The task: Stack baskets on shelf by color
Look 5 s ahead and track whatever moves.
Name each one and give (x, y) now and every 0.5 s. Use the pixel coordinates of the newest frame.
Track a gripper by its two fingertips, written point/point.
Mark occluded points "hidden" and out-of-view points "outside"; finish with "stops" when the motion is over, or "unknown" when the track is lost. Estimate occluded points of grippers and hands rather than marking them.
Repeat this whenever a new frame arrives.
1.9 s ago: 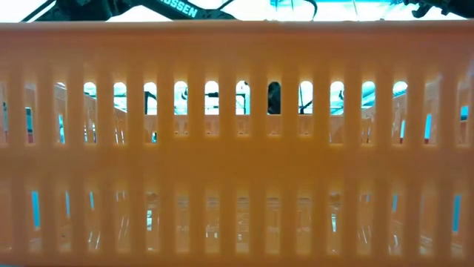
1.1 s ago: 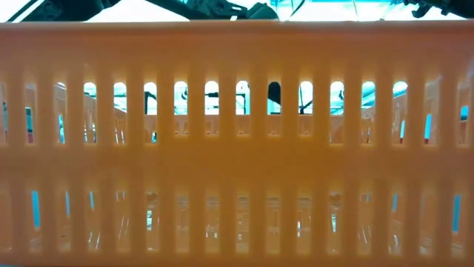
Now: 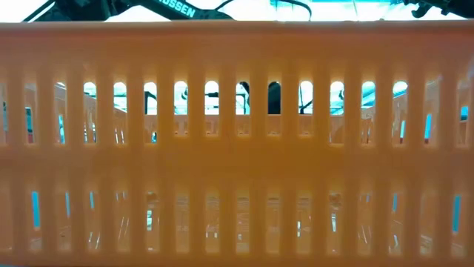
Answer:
left gripper: (281, 131)/(286, 128) (281, 126)/(286, 123) (280, 114)/(285, 111) (268, 122)/(274, 118) (253, 118)/(263, 116) (245, 118)/(255, 115) (239, 119)/(247, 116) (237, 120)/(244, 116) (241, 90)/(249, 87) (237, 84)/(247, 82) (184, 120)/(201, 116)

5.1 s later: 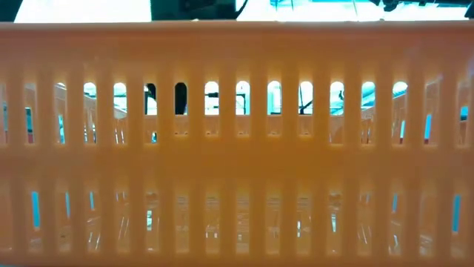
left gripper: (172, 128)/(190, 123) (157, 148)/(177, 143) (173, 146)/(191, 141) (196, 140)/(208, 137) (213, 136)/(222, 133) (222, 132)/(230, 129) (224, 127)/(232, 124) (211, 119)/(217, 117) (192, 111)/(197, 108) (173, 102)/(177, 100) (171, 108)/(174, 106)

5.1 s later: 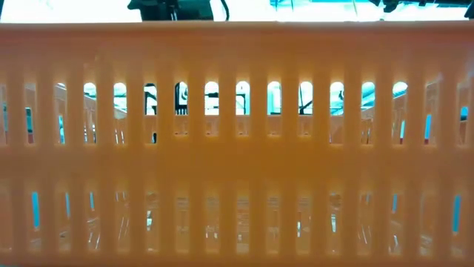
red slotted basket: hidden hidden hidden hidden hidden hidden hidden hidden hidden (281, 93) (250, 68)
left gripper: (171, 110)/(175, 108) (176, 115)/(180, 112) (176, 121)/(183, 118) (178, 123)/(185, 120) (180, 124)/(187, 121) (172, 113)/(184, 110) (158, 108)/(182, 104) (174, 117)/(202, 112) (217, 96)/(232, 91) (259, 74)/(263, 70) (239, 59)/(243, 56)

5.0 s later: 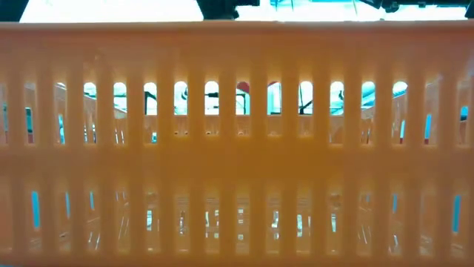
orange slotted basket: (237, 142) (237, 142) (237, 142) (237, 142) (237, 142) (237, 142) (238, 142) (239, 142) (251, 104) (268, 55) (270, 77)
red slotted basket: (250, 68) (240, 94) (234, 109) hidden hidden hidden hidden hidden hidden (231, 137) (231, 137)
left gripper: (239, 59)/(243, 56) (232, 86)/(236, 83) (224, 97)/(232, 94) (216, 84)/(234, 81) (208, 71)/(236, 67) (191, 70)/(223, 67) (160, 89)/(187, 85) (130, 108)/(151, 104) (146, 89)/(160, 85) (218, 55)/(223, 51) (263, 83)/(266, 80)

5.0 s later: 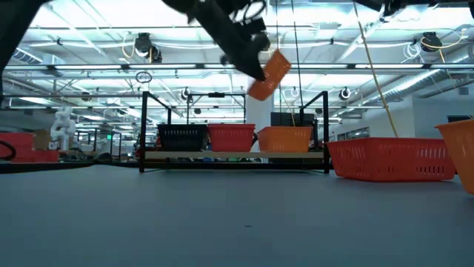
orange slotted basket: (270, 75) (277, 108) (280, 131) (281, 136) stops
left gripper: (263, 81)/(265, 78) (268, 107)/(270, 104) (270, 112)/(276, 110) (274, 115)/(278, 112) (273, 118)/(276, 115) (270, 133)/(273, 130) (288, 118)/(291, 115) (271, 129)/(274, 126) (277, 126)/(279, 123) (278, 129)/(281, 127) (282, 134)/(285, 131)

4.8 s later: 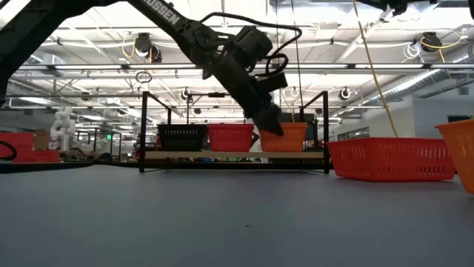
red slotted basket: (392, 159) (392, 159) (392, 159) (392, 159) (392, 159) (390, 159) (372, 147) (320, 102) (256, 57) (231, 97) (227, 127)
left gripper: (281, 136)/(284, 133) (286, 129)/(288, 126) (285, 104)/(288, 101) (264, 67)/(273, 60) (312, 102)/(320, 93) (342, 139)/(348, 122) (340, 147)/(344, 129) (310, 96)/(312, 89) (251, 47)/(253, 42) (232, 90)/(234, 87) (234, 113)/(237, 111)
right gripper: outside outside (338, 3)/(340, 1) (325, 27)/(328, 24) outside outside (344, 13)/(342, 7) (345, 14)/(344, 9) (347, 17)/(345, 13) stops

